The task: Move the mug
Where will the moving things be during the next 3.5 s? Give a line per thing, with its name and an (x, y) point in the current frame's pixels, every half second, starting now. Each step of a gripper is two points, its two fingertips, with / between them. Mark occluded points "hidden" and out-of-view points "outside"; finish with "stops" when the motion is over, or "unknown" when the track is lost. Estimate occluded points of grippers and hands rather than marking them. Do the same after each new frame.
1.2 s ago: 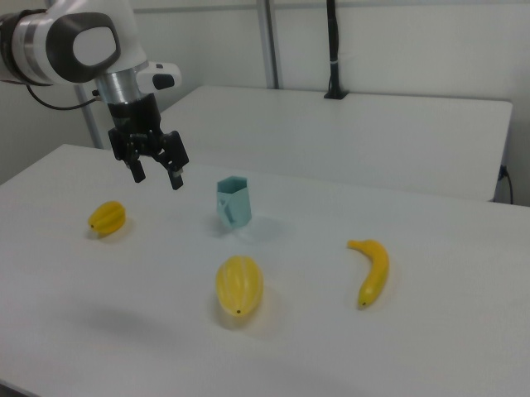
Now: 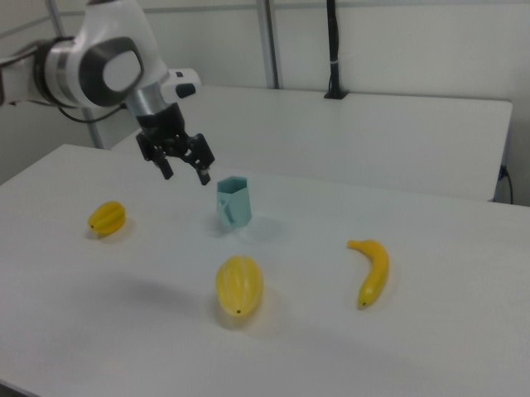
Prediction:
teal mug: (234, 203) (234, 203) (234, 203) (232, 198) (228, 187) (212, 211) (195, 236) (179, 261)
gripper: (205, 182)/(171, 178) (236, 207)/(204, 204) (240, 221)/(211, 217) (230, 218)/(222, 217) (225, 206)/(217, 205) (185, 237)/(177, 236) (173, 265)/(165, 263) (172, 283)/(147, 277)

